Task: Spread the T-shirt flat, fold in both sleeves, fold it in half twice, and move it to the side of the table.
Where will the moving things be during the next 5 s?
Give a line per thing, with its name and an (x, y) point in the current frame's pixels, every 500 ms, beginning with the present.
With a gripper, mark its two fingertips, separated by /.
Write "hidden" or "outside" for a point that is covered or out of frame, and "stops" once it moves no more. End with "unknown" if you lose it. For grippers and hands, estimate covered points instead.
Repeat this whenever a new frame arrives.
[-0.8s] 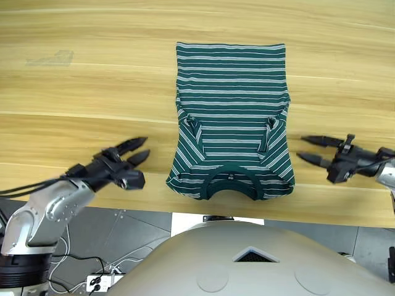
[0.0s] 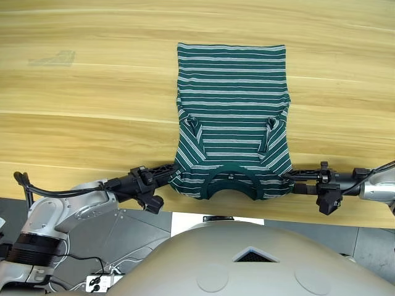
green striped T-shirt: (231, 121) (230, 120) (227, 125) (215, 122) (217, 139) (210, 116) (212, 115) (217, 112) (232, 102) (240, 96) (228, 104)
left gripper: (179, 166)/(177, 176) (176, 169)/(174, 172) (167, 174)/(166, 177) (117, 157)/(116, 161) (125, 179)/(123, 184) (135, 93)/(134, 97) (127, 73)/(137, 81) (114, 50)/(136, 61) (78, 19)/(117, 23) (60, 0)/(108, 4) (72, 0)/(119, 14)
right gripper: (281, 176)/(282, 188) (277, 172)/(278, 177) (286, 170)/(286, 175) (300, 151)/(300, 155) (307, 154)/(307, 158) (278, 80)/(276, 84) (287, 58)/(280, 64) (294, 41)/(282, 50) (288, 51)/(278, 60) (280, 72)/(273, 84) (260, 127)/(259, 142)

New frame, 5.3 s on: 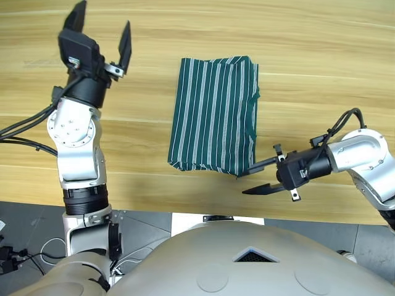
green striped T-shirt: (216, 115) (216, 115) (216, 115) (216, 115) (216, 117) (210, 117) (209, 120) (210, 124) (212, 128) (258, 123) (315, 116)
left gripper: (85, 1)/(129, 20) (129, 70)/(149, 86) (173, 139)/(170, 152) (186, 143)/(181, 154) (186, 151)/(184, 154) (175, 158)/(173, 161) (170, 149)/(170, 154) (170, 129)/(171, 138) (169, 109)/(171, 123) (134, 83)/(148, 92) (91, 55)/(118, 58)
right gripper: (238, 175)/(242, 192) (251, 168)/(253, 181) (263, 160)/(265, 169) (243, 158)/(246, 167) (242, 160)/(244, 163) (248, 156)/(248, 160) (250, 140)/(249, 146) (251, 115)/(248, 124) (251, 91)/(247, 103) (285, 87)/(280, 98) (326, 89)/(322, 96)

